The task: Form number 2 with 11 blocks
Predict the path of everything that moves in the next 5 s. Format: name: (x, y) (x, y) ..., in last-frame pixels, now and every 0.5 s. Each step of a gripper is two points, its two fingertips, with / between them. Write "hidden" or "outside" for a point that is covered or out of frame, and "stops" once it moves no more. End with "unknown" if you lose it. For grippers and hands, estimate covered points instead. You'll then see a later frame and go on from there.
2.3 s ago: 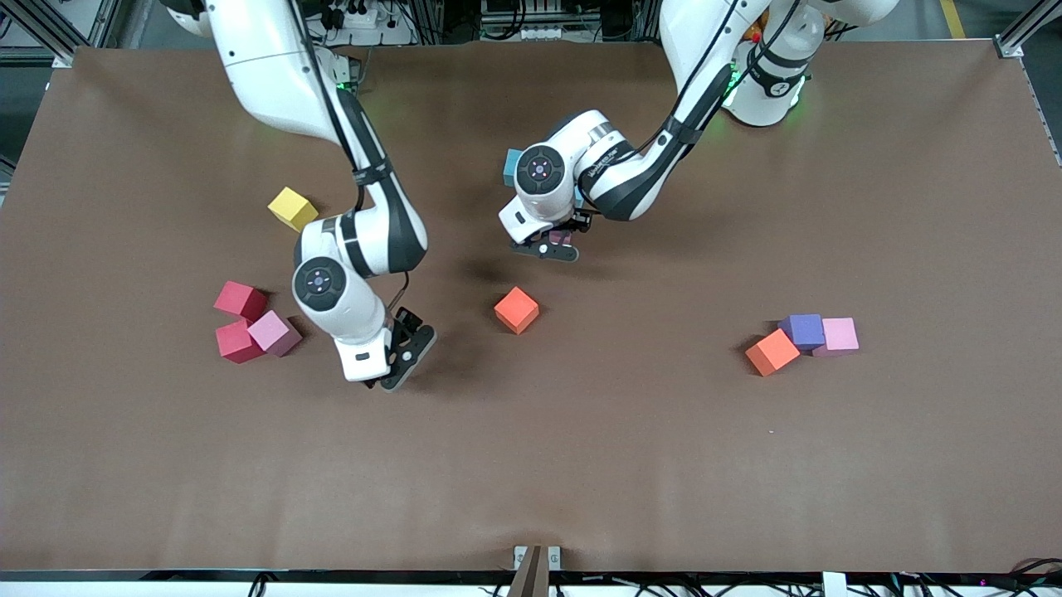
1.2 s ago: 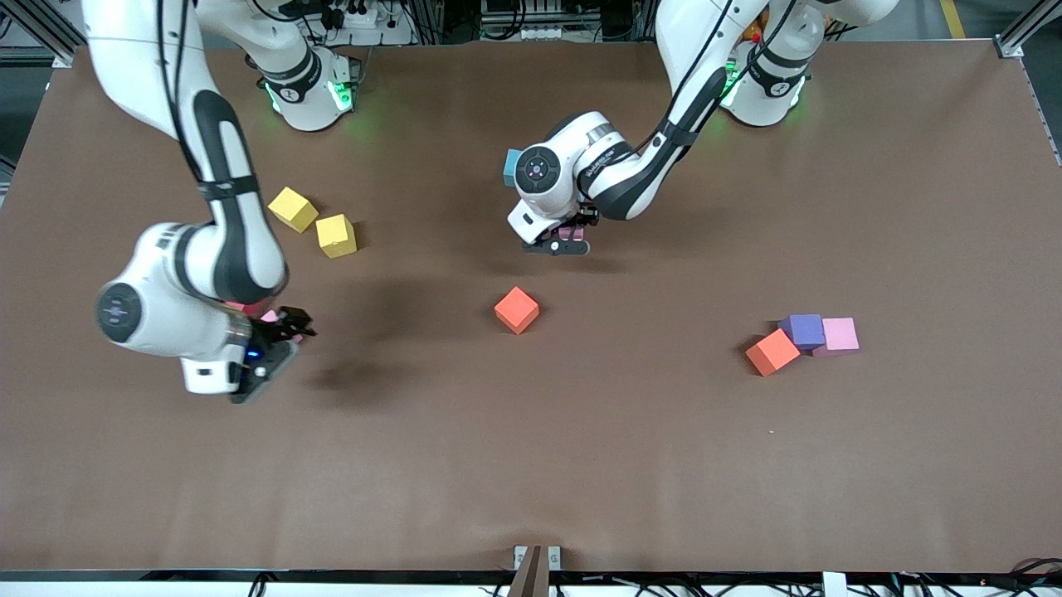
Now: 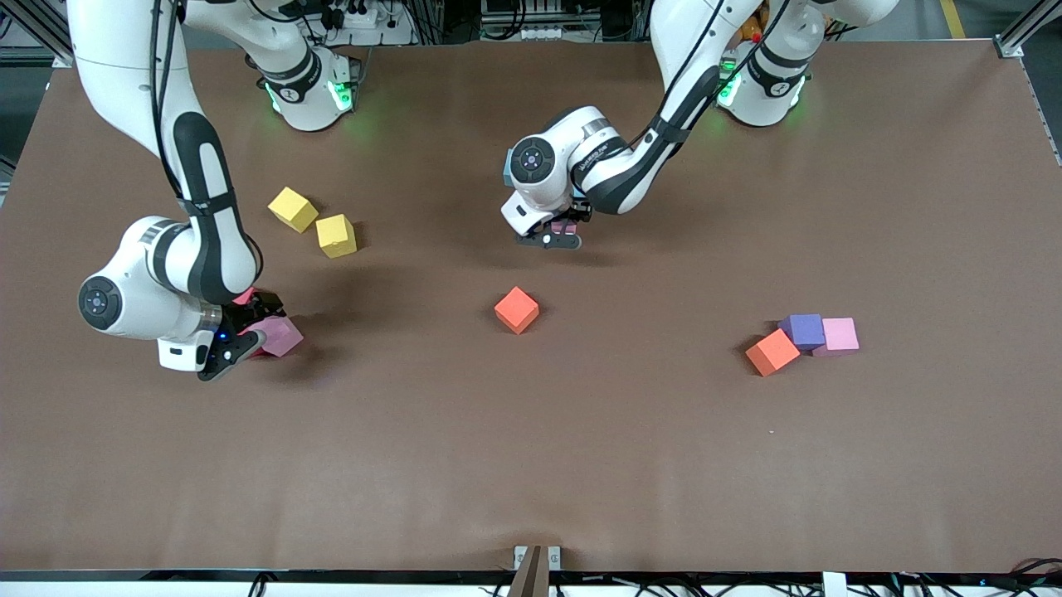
mauve pink block: (275, 335) (283, 335) (291, 335) (298, 335) (303, 333) (331, 327) (361, 312) (388, 299) hidden hidden hidden
robot's left gripper: (550, 218)/(573, 219) (550, 217)/(574, 219) (554, 214)/(578, 216) (556, 213)/(580, 215) (561, 217)/(585, 218) (559, 223)/(599, 223) (556, 224)/(596, 223) (549, 221)/(589, 221) (543, 219)/(583, 220) (550, 217)/(592, 218) (586, 230)/(633, 229)
robot's right gripper: (247, 340)/(281, 313) (255, 342)/(289, 316) (269, 340)/(303, 316) (279, 342)/(313, 317) (290, 338)/(311, 322) (315, 330)/(337, 317) (350, 316)/(374, 305) (381, 302)/(398, 281) (389, 315)/(394, 288) (402, 311)/(404, 283) (429, 293)/(429, 266)

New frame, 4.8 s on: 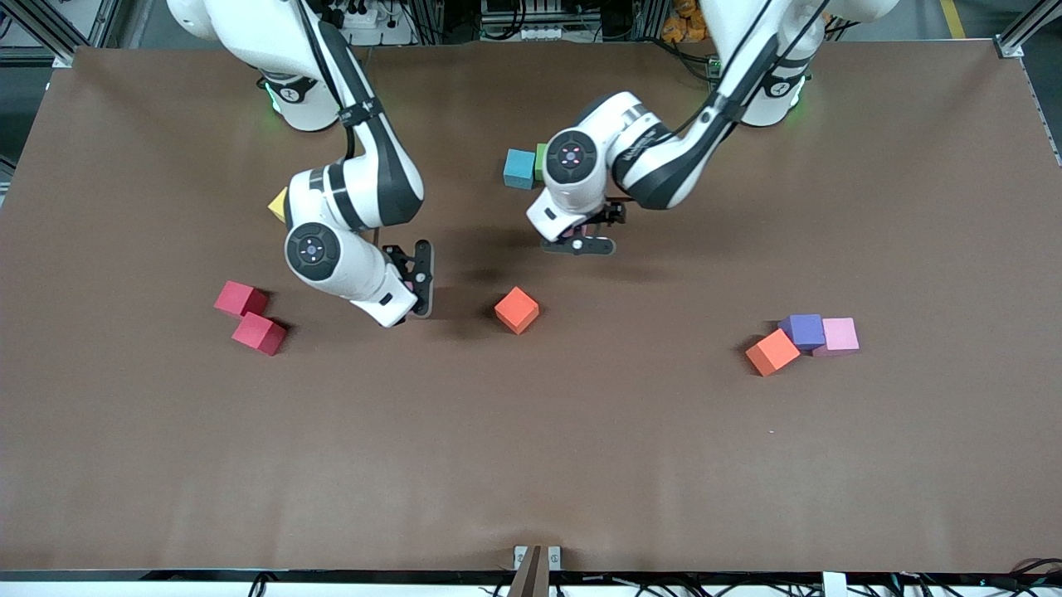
robot's left gripper: (564, 220)/(608, 222) (625, 249)/(674, 246) (701, 282)/(752, 278) (773, 309)/(825, 318) (767, 324)/(810, 352) (762, 331)/(798, 364) (757, 336)/(792, 369) (754, 338)/(788, 371) (762, 339)/(797, 371) (763, 340)/(799, 372) (766, 346)/(791, 369)
robot's right gripper: (408, 306)/(410, 278) (450, 277)/(451, 250) (488, 252)/(492, 227) (511, 233)/(517, 209) (526, 230)/(532, 207) (537, 226)/(544, 204) (539, 229)/(546, 207) (545, 228)/(552, 205) (548, 228)/(553, 206) (546, 235)/(554, 204) (545, 239)/(554, 203)

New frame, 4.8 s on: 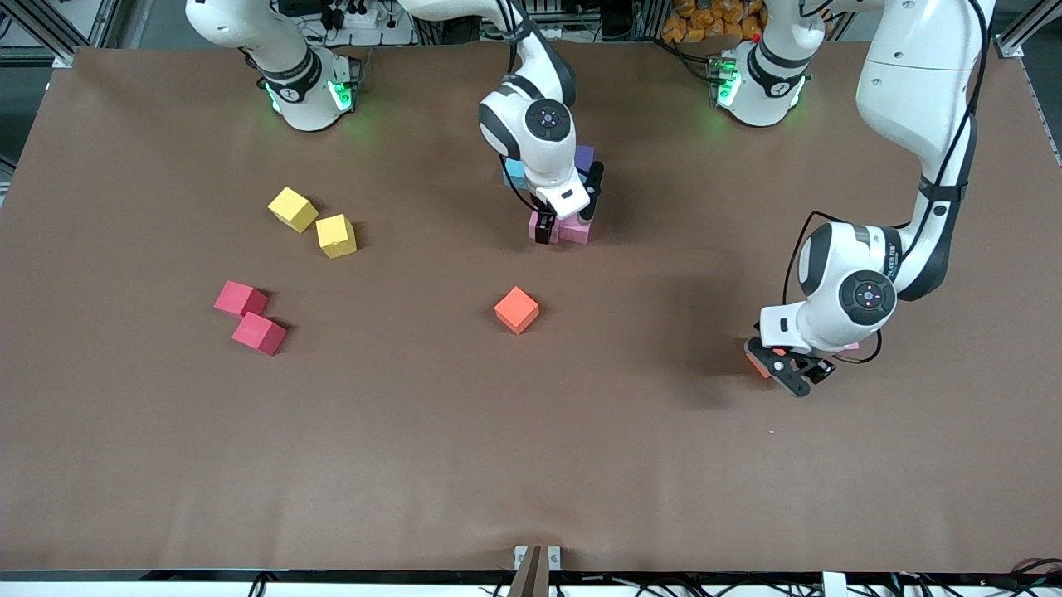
orange block: (768, 357) (764, 361) (757, 365) (700, 348) (632, 312) (570, 271) (523, 233) (499, 223) (487, 221) (497, 213) (505, 212)
robot's left gripper: (764, 341)/(797, 372) (766, 349)/(788, 368) (753, 353)/(775, 370) (692, 338)/(717, 349) (625, 310)/(651, 314) (555, 267)/(579, 259) (515, 232)/(532, 214) (493, 227)/(501, 203) (484, 227)/(487, 203) (497, 220)/(498, 197) (505, 221)/(505, 198)
robot's right gripper: (545, 239)/(554, 203) (545, 234)/(554, 197) (530, 245)/(542, 206) (424, 315)/(452, 278) (329, 342)/(364, 305) (290, 352)/(328, 318) (265, 356)/(306, 324) stops

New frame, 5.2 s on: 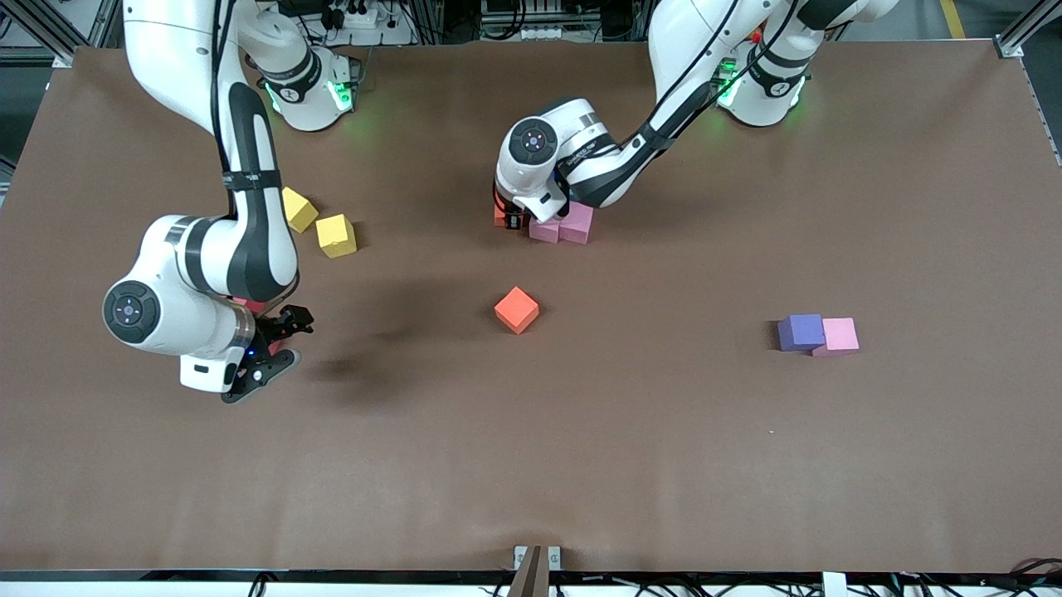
robot's left gripper: (508, 219)/(508, 196) (514, 221)/(516, 199) (515, 222)/(517, 200) (514, 229)/(517, 191) (512, 231)/(513, 192) (542, 249)/(546, 207) (601, 288)/(617, 245) (692, 321)/(721, 282) (783, 340)/(814, 303) (814, 342)/(841, 304) (813, 356)/(835, 317)
robot's right gripper: (267, 356)/(307, 329) (268, 357)/(308, 329) (266, 357)/(306, 330) (307, 348)/(349, 329) (359, 329)/(402, 320) (423, 307)/(466, 313) (470, 306)/(505, 323) (500, 301)/(532, 320) (502, 303)/(534, 321) (506, 306)/(535, 322) (511, 309)/(533, 317)

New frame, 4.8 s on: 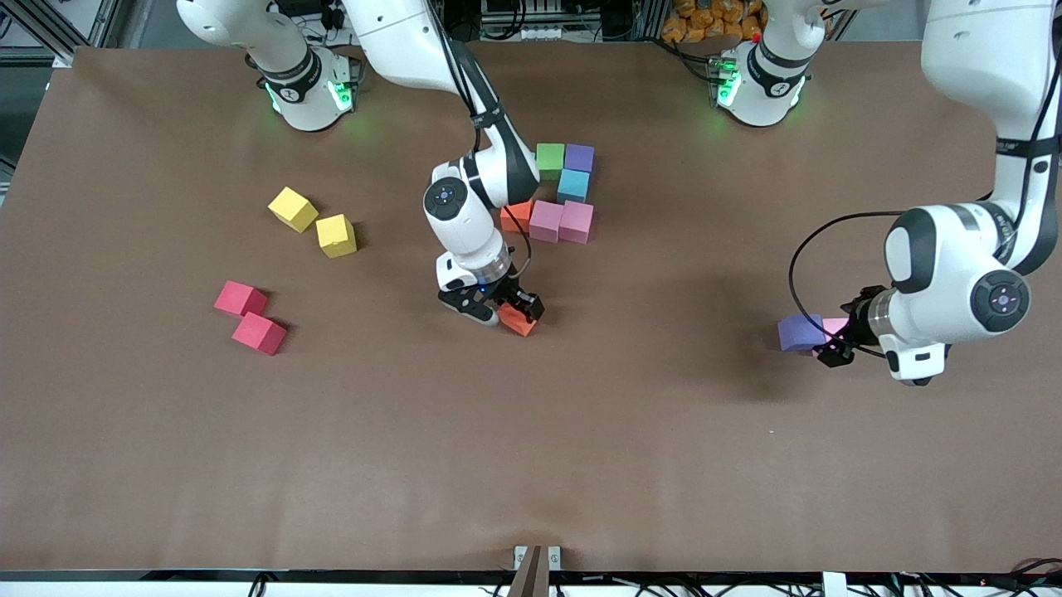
second orange block: (519, 313) (517, 308) (499, 300) (505, 272) (511, 255) (510, 250) stops
purple block: (801, 332) (801, 332) (801, 332) (801, 332) (801, 332) (801, 332) (801, 332) (799, 332) (795, 334) (778, 339) (739, 342)
robot's left gripper: (819, 350)/(843, 312) (811, 364)/(826, 321) (812, 359)/(823, 316) (811, 355)/(817, 312) (807, 351)/(812, 308) (804, 349)/(809, 306) (801, 350)/(806, 307) (797, 347)/(802, 316) (792, 346)/(797, 322) (779, 356)/(784, 331) (733, 357)/(742, 333)
robot's right gripper: (510, 310)/(533, 320) (508, 305)/(531, 311) (487, 300)/(511, 301) (494, 271)/(518, 270) (499, 254)/(522, 253) (496, 251)/(520, 250) (499, 248)/(522, 249) (503, 247)/(526, 247) (500, 247)/(523, 247) (499, 247)/(523, 248) (492, 243)/(530, 246)

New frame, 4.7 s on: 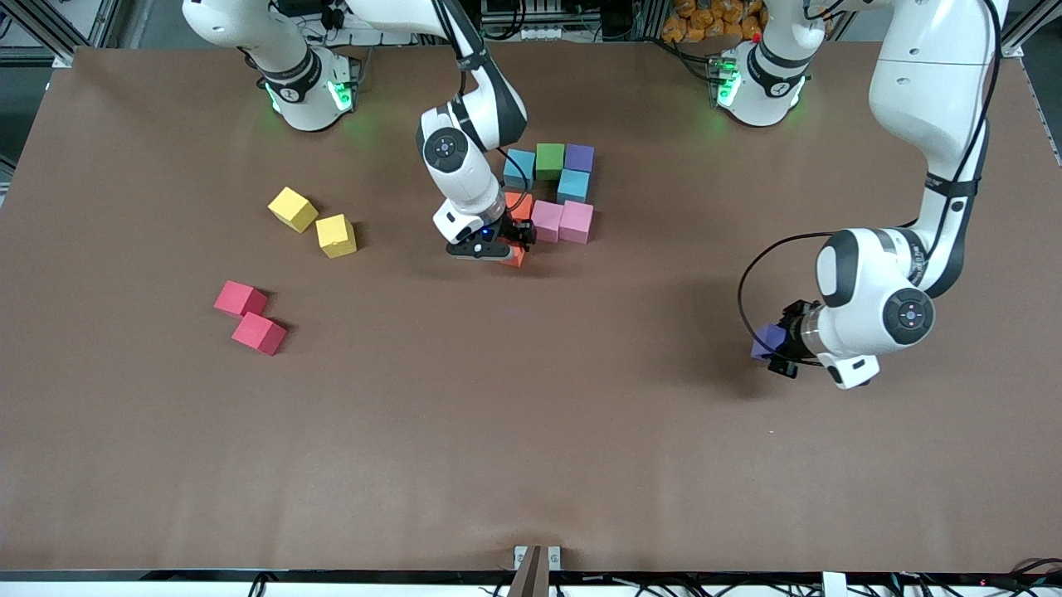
purple block: (770, 342) (724, 342) (678, 343) (625, 333) hidden (541, 298) (528, 298) (511, 287) (504, 279) stops
robot's left gripper: (766, 357)/(772, 333) (713, 357)/(723, 333) (669, 356)/(686, 335) (612, 330)/(637, 321) (561, 307)/(589, 309) (525, 289)/(551, 294) (511, 290)/(537, 295) (495, 284)/(520, 289) (490, 276)/(515, 280) stops
robot's right gripper: (495, 246)/(526, 248) (492, 244)/(530, 249) (455, 278)/(495, 278) (361, 303)/(405, 296) (260, 317)/(303, 299) (221, 341)/(255, 307) (251, 357)/(276, 320) (255, 366)/(271, 342) (247, 368)/(267, 341) (228, 369)/(260, 336) (236, 361)/(263, 337)

